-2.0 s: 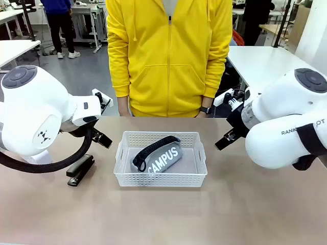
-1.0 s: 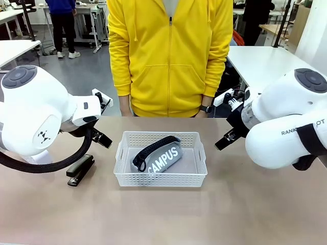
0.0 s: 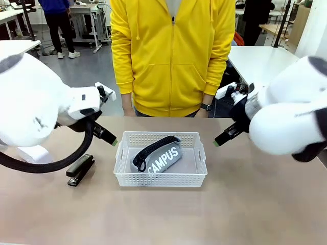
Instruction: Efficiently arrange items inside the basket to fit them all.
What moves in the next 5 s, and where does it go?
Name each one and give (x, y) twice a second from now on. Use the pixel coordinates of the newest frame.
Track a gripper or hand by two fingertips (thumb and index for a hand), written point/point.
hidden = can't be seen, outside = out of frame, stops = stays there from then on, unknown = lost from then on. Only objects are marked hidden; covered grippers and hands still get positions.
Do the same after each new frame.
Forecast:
gray CAMPUS pencil case: (157, 156) (157, 156) (157, 156) (158, 144) (187, 155) stops
hand on the left: (136, 121)/(132, 128) (149, 114)/(145, 121) (150, 135)/(130, 149) (154, 135)/(134, 148) (191, 152)/(183, 171) (169, 111)/(166, 121) (130, 118)/(127, 126) (111, 122)/(108, 130) (114, 123)/(110, 131) (115, 124)/(111, 132) (128, 123)/(124, 130)
hand on the right: (194, 120)/(197, 128) (182, 115)/(185, 121) (168, 121)/(173, 133) (164, 121)/(167, 132) (180, 134)/(189, 145) (184, 106)/(191, 115) (193, 121)/(195, 128) (184, 121)/(188, 129) (185, 122)/(189, 130) (188, 123)/(191, 131) (194, 124)/(197, 131)
robot's left gripper: (114, 144)/(98, 132) (62, 102)/(55, 101) outside outside outside outside outside outside (28, 138)/(1, 137) (25, 139)/outside (35, 144)/(11, 143)
robot's right gripper: (232, 133)/(215, 144) (278, 130)/(263, 124) outside outside outside stops

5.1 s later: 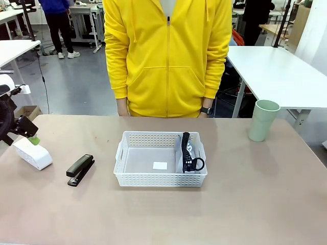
robot's left gripper: (36, 144)/(12, 144) (37, 148)/(20, 140) (15, 164)/(25, 147) outside/(15, 158) outside/(15, 159) outside/(25, 145) (6, 164)/(32, 147) (15, 165)/(40, 149) (16, 161)/(38, 144) (11, 157)/(34, 140) outside/(25, 131)

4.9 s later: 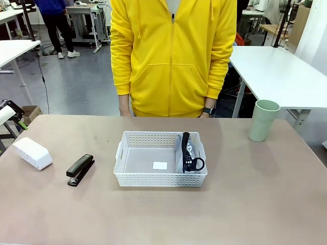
white rectangular speaker: (33, 154) (33, 154) (33, 154) (33, 154) (33, 154) (32, 154) (29, 157) (16, 147) (3, 130) (2, 127) (37, 122)
robot's left gripper: outside/(25, 131) (2, 155)/(27, 134) (9, 158)/(34, 140) (16, 165)/(40, 149) (19, 168)/(43, 153) (26, 166)/(38, 158) (26, 166)/(38, 158) (18, 158)/(30, 150) outside/(3, 129) outside/(5, 128) (30, 127)/(38, 119)

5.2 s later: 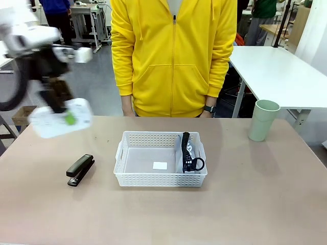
white rectangular speaker: (61, 118) (130, 120) (141, 144) (144, 152) (148, 155) (151, 157) (151, 157) (151, 157) (150, 159) (148, 165) (147, 171)
hand on the left: (135, 121)/(131, 129) (135, 121)/(131, 129) (134, 121)/(130, 129) (132, 122)/(128, 129) (131, 122)/(127, 130) (131, 121)/(127, 129) (133, 116)/(129, 122) (135, 110)/(131, 115) (137, 114)/(131, 121) (139, 132)/(127, 146) (141, 150)/(124, 171)
hand on the right: (198, 122)/(201, 130) (197, 122)/(200, 129) (196, 121)/(199, 129) (195, 121)/(198, 129) (195, 122)/(198, 129) (194, 121)/(197, 129) (191, 116)/(194, 123) (188, 110)/(191, 117) (182, 113)/(186, 123) (172, 129)/(178, 147) (161, 144)/(170, 171)
robot's left gripper: (74, 124)/(79, 118) (146, 122)/(141, 117) (151, 147)/(145, 140) (152, 150)/(146, 144) (157, 155)/(151, 149) (162, 160)/(153, 150) (162, 157)/(151, 146) (144, 136)/(131, 127) (66, 115)/(61, 121) (1, 124)/(11, 137) (1, 120)/(10, 133)

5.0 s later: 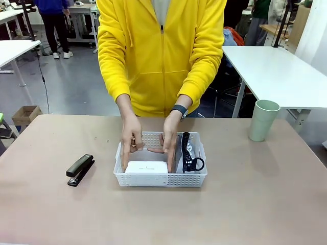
hand on the left: (141, 150)/(124, 171) (142, 121)/(132, 134) (132, 111)/(129, 117) (120, 120)/(116, 128) (120, 121)/(116, 129) (125, 120)/(121, 128) (131, 119)/(127, 127) (134, 120)/(130, 127) (137, 120)/(133, 127) stops
hand on the right: (161, 144)/(170, 171) (167, 120)/(173, 137) (178, 113)/(182, 119) (184, 121)/(187, 128) (186, 121)/(189, 129) (190, 121)/(193, 129) (194, 121)/(197, 129) (197, 121)/(200, 129) (199, 121)/(202, 129) stops
robot's left gripper: (1, 120)/(10, 133) (1, 120)/(10, 133) (2, 122)/(10, 135) (46, 134)/(37, 144) (76, 147)/(52, 152) (90, 155)/(64, 157) (89, 155)/(64, 157) (84, 162)/(63, 158) (83, 166)/(63, 160) (91, 175)/(72, 168) (84, 174)/(80, 173)

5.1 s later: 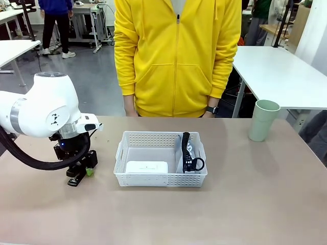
black stapler: (80, 170) (79, 169) (78, 160) (54, 143) (28, 136) (28, 131) (84, 125) (133, 132) (148, 144) (148, 149) (148, 152)
robot's left gripper: (85, 173)/(77, 171) (84, 171)/(80, 169) (87, 167)/(78, 166) (69, 138)/(61, 142) (30, 131)/(24, 137) (36, 132)/(30, 137) (93, 118)/(86, 122) (149, 133)/(142, 133) (155, 144)/(148, 142) (155, 153)/(149, 150) (159, 155)/(143, 148)

